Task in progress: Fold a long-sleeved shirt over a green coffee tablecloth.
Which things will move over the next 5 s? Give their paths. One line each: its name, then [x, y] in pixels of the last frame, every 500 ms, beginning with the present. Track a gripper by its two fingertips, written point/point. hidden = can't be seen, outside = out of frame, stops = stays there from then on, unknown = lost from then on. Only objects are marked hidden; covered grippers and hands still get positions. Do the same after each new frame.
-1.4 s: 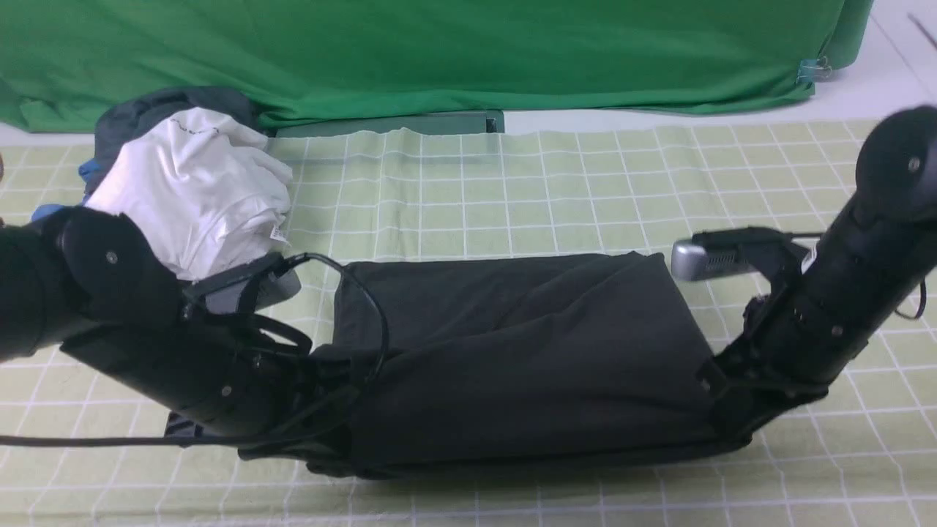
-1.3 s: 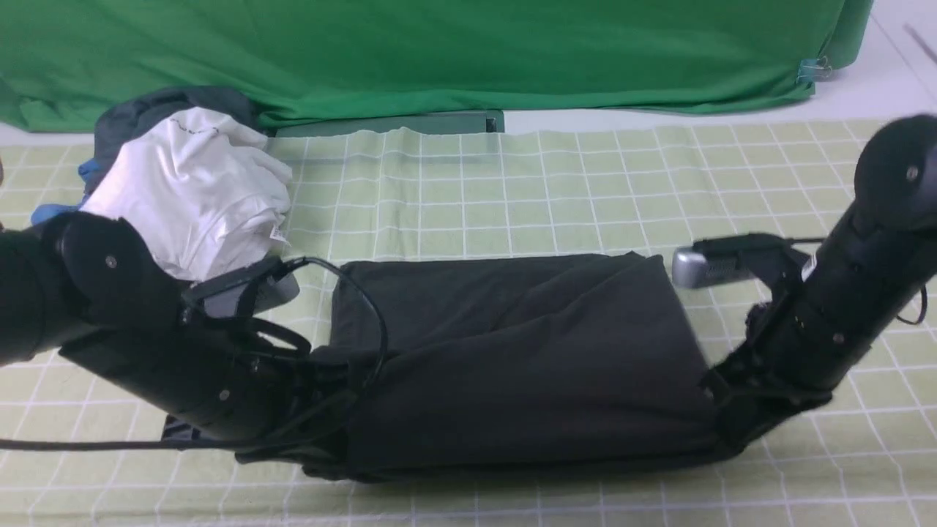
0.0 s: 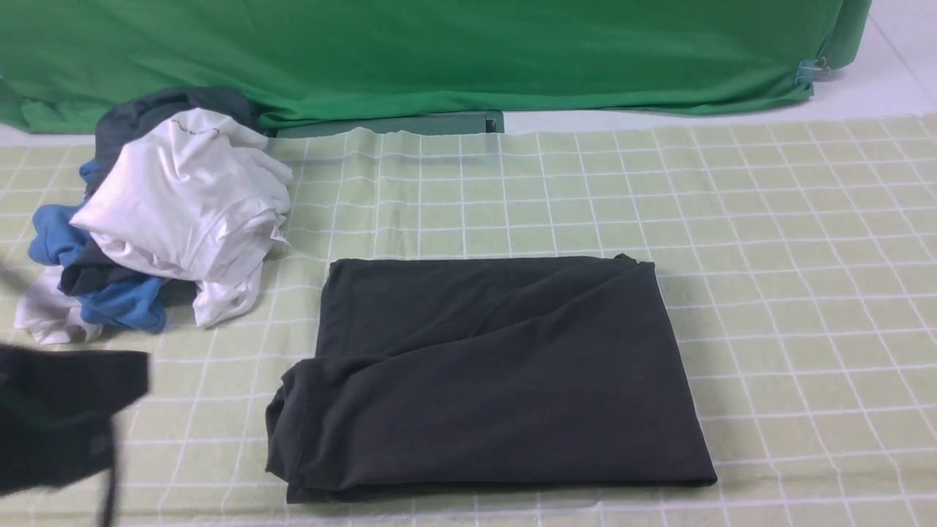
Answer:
robot's left gripper: [134, 373]/[135, 373] [29, 385]/[31, 386] [23, 363]/[25, 364] outside [6, 418]/[8, 418] [17, 433]/[20, 433] stops

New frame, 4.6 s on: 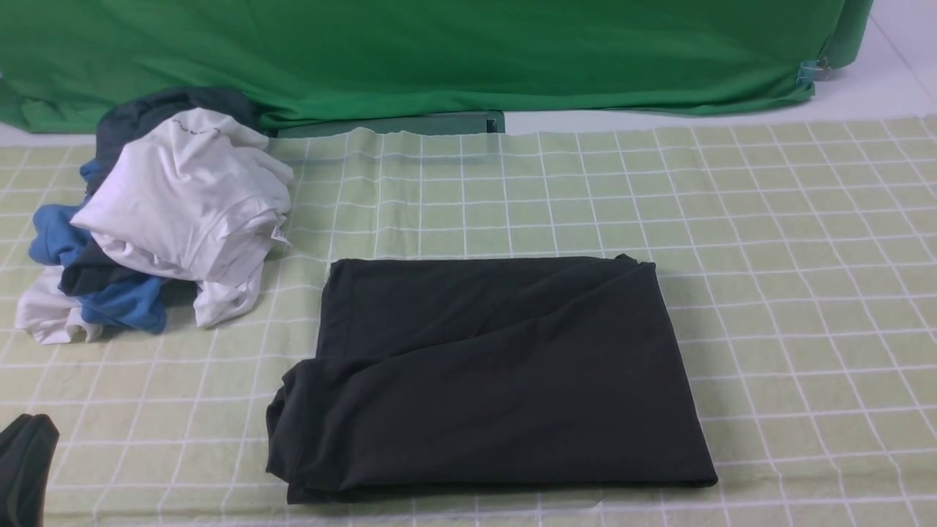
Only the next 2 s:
robot's left gripper: [17, 433]/[20, 433] [17, 433]/[20, 433] [17, 433]/[20, 433] [29, 451]/[32, 451] [29, 450]/[32, 451]

